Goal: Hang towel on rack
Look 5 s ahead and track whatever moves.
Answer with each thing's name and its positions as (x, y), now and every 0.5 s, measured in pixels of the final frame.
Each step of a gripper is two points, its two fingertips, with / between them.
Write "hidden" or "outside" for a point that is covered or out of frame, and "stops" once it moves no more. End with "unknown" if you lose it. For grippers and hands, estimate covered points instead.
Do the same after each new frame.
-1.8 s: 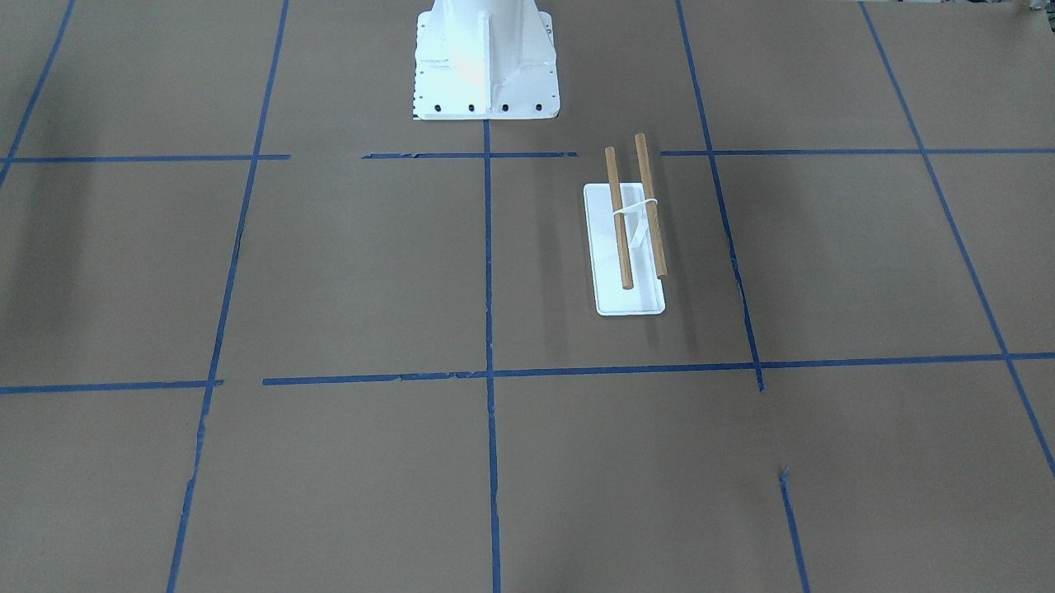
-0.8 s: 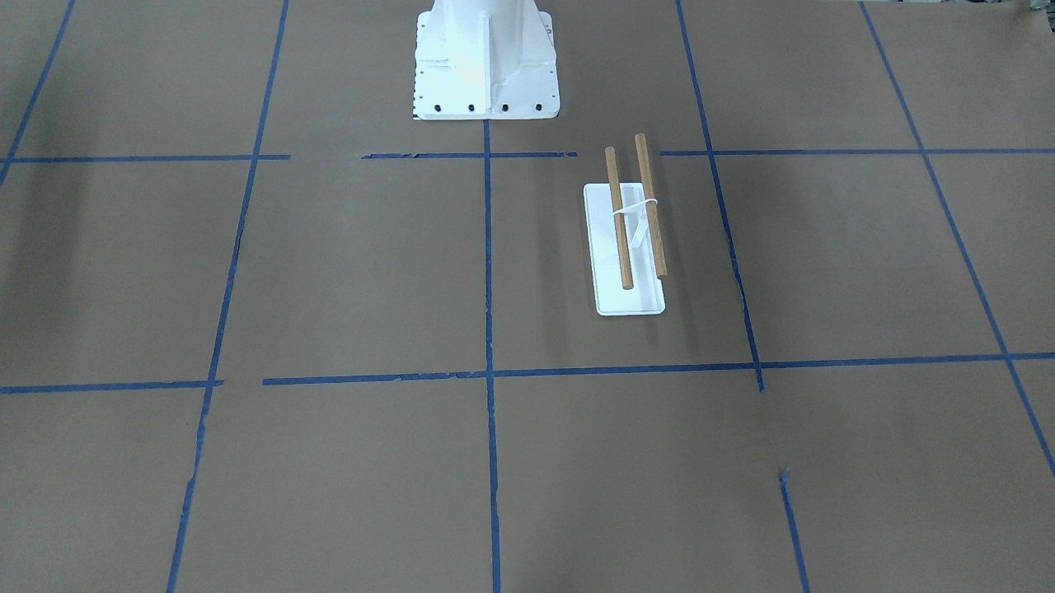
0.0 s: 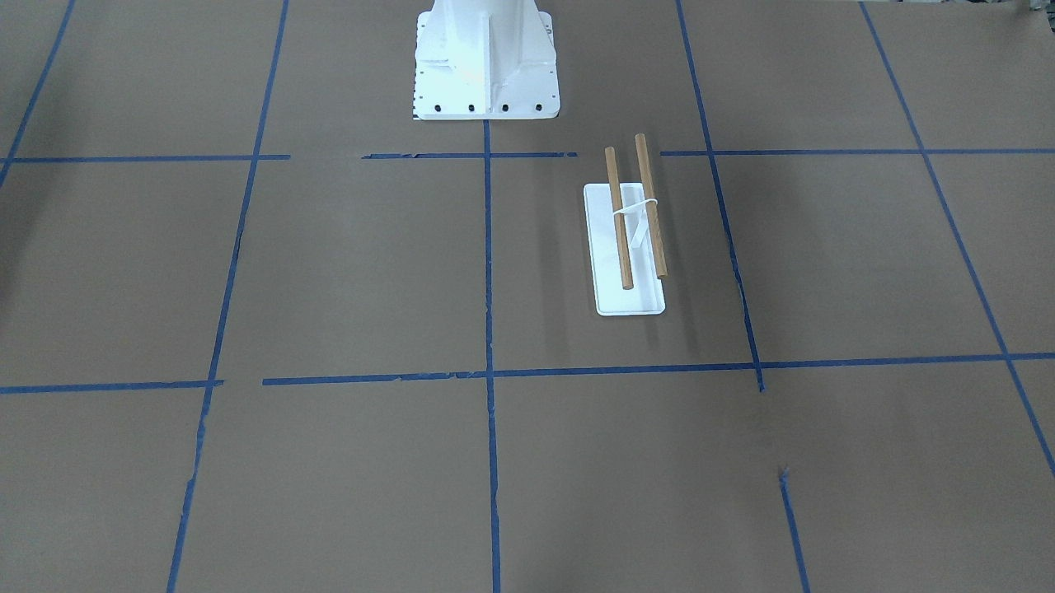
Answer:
purple towel: hidden hidden hidden hidden hidden (3, 311) (126, 261) (299, 191) (458, 126) (474, 113) (477, 106)
robot's left gripper: outside outside outside outside outside outside outside (1010, 244)/(956, 227) (807, 234)/(762, 224) (613, 167)/(570, 177) (572, 157)/(531, 175)
robot's right gripper: outside outside outside outside outside outside (10, 160)/(10, 160) (338, 83)/(338, 83) (466, 29)/(466, 29) outside outside

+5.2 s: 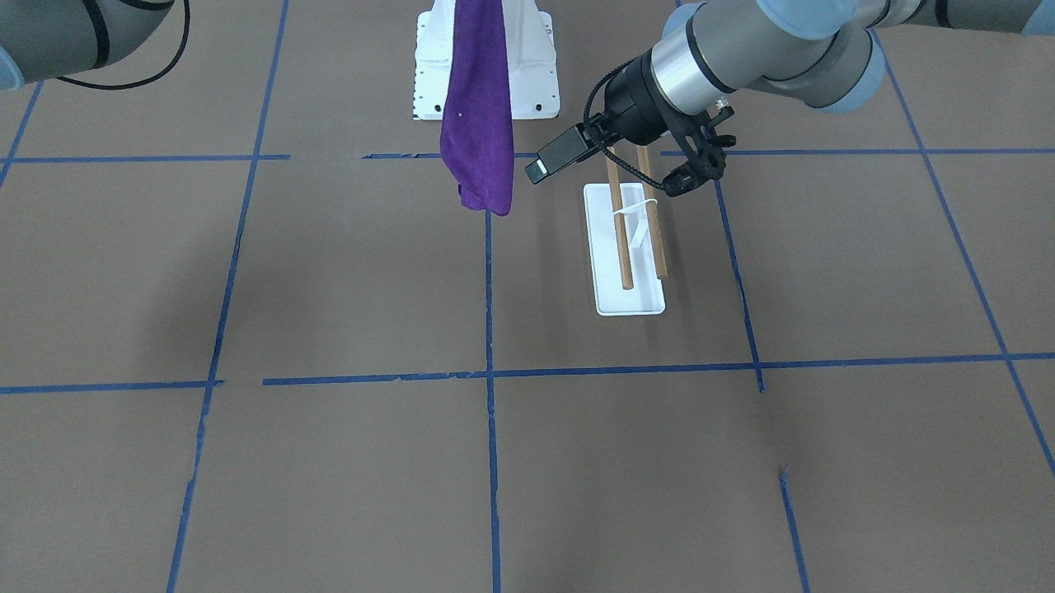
purple towel: (478, 104) (481, 96) (483, 90) (482, 86) (481, 83) (503, 151) (532, 223) (571, 224) (605, 225) (638, 225) (660, 226)
robot's left gripper: (570, 157)/(529, 175) (561, 159)/(523, 177) (538, 160)/(508, 175) (524, 159)/(504, 168) (512, 157)/(505, 161) (508, 160)/(507, 160) (528, 185)/(527, 185) (594, 194)/(593, 195) (728, 209)/(727, 209) (757, 219)/(756, 219) (759, 224)/(745, 223)
robot's right gripper: outside outside outside outside outside outside (418, 22)/(356, 53) (351, 115)/(278, 136) (344, 138)/(270, 155) (340, 152)/(266, 166) (336, 154)/(262, 168)

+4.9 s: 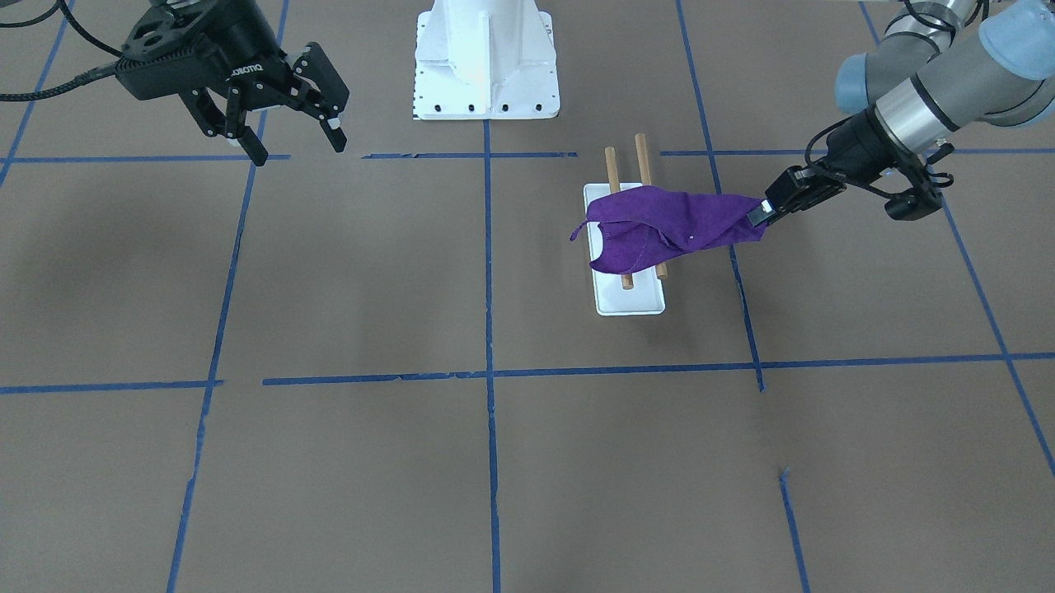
purple towel: (663, 226) (654, 227) (644, 229) (635, 231) stops
robot's left gripper: (754, 223)/(751, 223) (773, 222)/(743, 221) (834, 255)/(800, 248) (994, 321)/(937, 302) outside outside outside outside outside outside outside
robot's right gripper: (337, 153)/(264, 167) (331, 155)/(257, 168) (224, 212)/(145, 216) (27, 262)/outside outside outside outside outside outside outside outside

